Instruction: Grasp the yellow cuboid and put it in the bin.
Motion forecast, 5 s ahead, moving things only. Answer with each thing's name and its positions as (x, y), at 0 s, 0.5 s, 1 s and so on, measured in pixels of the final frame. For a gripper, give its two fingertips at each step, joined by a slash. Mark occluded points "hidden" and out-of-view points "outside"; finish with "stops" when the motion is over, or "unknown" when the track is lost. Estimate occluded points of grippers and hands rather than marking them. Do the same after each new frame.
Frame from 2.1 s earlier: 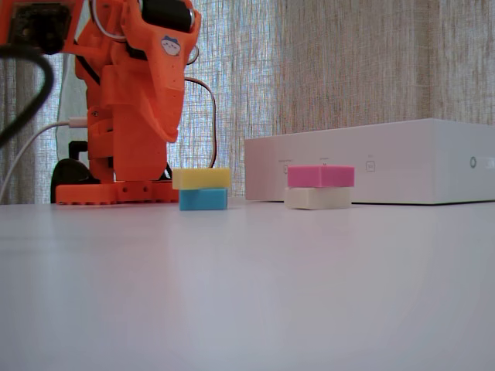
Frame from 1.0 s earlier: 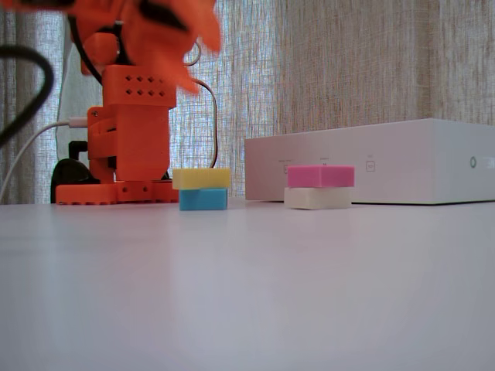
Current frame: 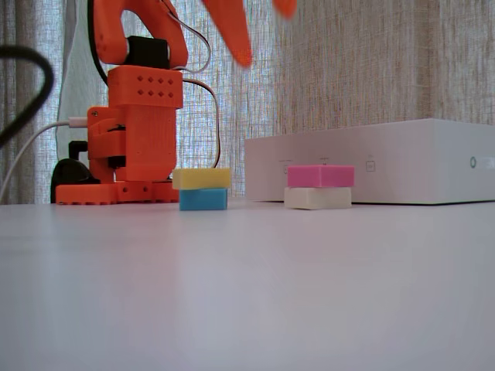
yellow cuboid: (201, 179) (201, 179) (201, 178) (202, 178) (202, 178) (203, 177) (202, 178) (200, 179) (200, 179) (199, 179) (249, 119)
orange robot gripper: (246, 66)/(288, 17) (212, 136)/(246, 114) (207, 159)/(239, 143) (209, 169)/(240, 156) (209, 169)/(236, 159) (210, 169)/(244, 158) (204, 171)/(243, 161) (194, 176)/(238, 165) (195, 177)/(235, 170) (195, 177)/(225, 174) outside

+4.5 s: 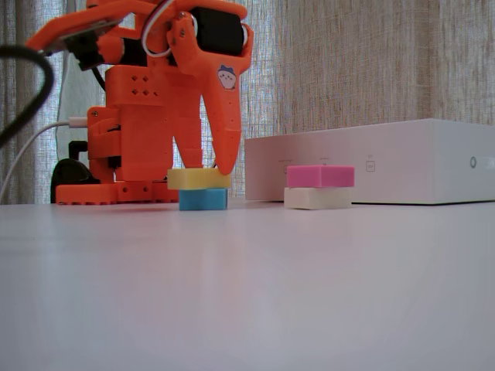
yellow cuboid: (199, 179) (249, 119) (300, 60) (350, 0) hidden hidden hidden hidden hidden hidden hidden
orange robot gripper: (195, 177)/(225, 174) outside outside outside outside outside outside (173, 104)/(199, 45) (171, 146)/(175, 143) stops

